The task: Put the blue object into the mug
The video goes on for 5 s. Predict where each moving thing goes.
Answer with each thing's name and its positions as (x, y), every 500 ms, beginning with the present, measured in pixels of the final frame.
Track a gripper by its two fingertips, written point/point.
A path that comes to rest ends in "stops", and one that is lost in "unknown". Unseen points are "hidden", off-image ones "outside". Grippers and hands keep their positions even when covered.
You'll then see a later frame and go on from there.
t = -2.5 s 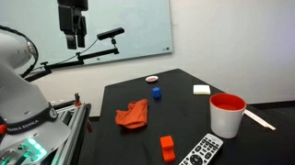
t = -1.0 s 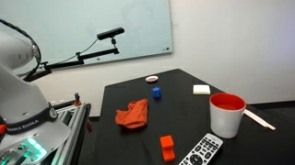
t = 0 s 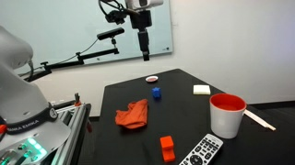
gripper: (147, 60)/(148, 55) (148, 62)/(148, 57) (148, 78)/(143, 73) (154, 83)/(145, 79) (151, 87)/(142, 83) (158, 85)/(150, 80) (158, 84)/(152, 80) (161, 88)/(156, 83) (157, 92)/(154, 86) stops

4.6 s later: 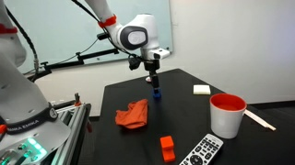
gripper: (157, 93)/(154, 86) (158, 93)/(155, 86) (156, 97)/(154, 90) (158, 98)/(155, 91) (159, 97)/(156, 90) (161, 95)/(158, 88) (161, 96)/(158, 90) (160, 97)/(157, 90) (158, 97)/(155, 91) (158, 96)/(155, 89) (158, 96)/(156, 92)

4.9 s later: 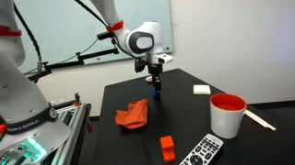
blue star-shaped block: (155, 92) (151, 93) (151, 93) (151, 93) (151, 93) (151, 93) (151, 93) (151, 93) (150, 93) (151, 92) (159, 85)
gripper: (158, 96)/(156, 92) (158, 93)/(157, 92) (159, 85)/(159, 84) (152, 89)/(151, 84) (149, 91)/(147, 84) (148, 95)/(145, 88) (151, 95)/(148, 88) (153, 94)/(150, 88) (153, 94)/(151, 91) (153, 94)/(152, 91) (160, 89)/(159, 85)

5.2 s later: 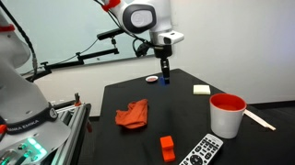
blue star-shaped block: (164, 80) (176, 73) (190, 75) (203, 83) (212, 87) (216, 90) (223, 91) (226, 92) (224, 93) (221, 109) (221, 109)
gripper: (167, 84)/(167, 80) (179, 76)/(179, 71) (192, 79)/(194, 73) (205, 89)/(209, 83) (215, 94)/(219, 87) (218, 96)/(222, 89) (224, 98)/(229, 91) (227, 99)/(232, 93) (226, 100)/(231, 93) (226, 100)/(235, 86) (203, 90)/(208, 77)

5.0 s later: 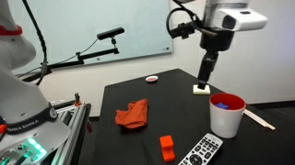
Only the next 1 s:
gripper: (203, 90)/(208, 77) (152, 82)/(155, 75) (148, 78)/(147, 73)

